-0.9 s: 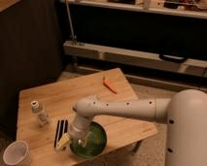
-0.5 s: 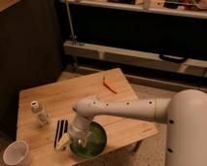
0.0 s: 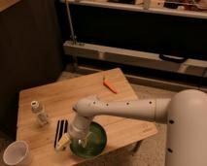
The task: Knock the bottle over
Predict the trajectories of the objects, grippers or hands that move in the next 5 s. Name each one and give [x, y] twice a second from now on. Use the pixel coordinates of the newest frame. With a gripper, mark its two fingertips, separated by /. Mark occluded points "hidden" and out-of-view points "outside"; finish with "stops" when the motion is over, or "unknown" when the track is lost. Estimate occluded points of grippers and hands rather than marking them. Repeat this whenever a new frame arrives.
robot's right gripper: [80, 147]/[57, 152] [80, 147]/[57, 152] [80, 147]/[57, 152] [81, 139]/[58, 146] [78, 115]/[54, 125] [71, 108]/[48, 123] [71, 108]/[48, 123] [65, 97]/[43, 112] [40, 87]/[28, 97] [13, 91]/[11, 93] [9, 105]/[8, 107]

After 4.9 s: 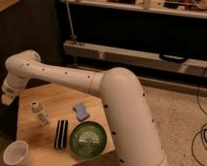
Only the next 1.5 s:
small clear bottle with white cap: [40, 114] [42, 113] [44, 113] [46, 112]
robot's right gripper: [8, 103]/[7, 105] [15, 108]/[15, 110] [27, 107]/[26, 109] [44, 102]/[44, 103]

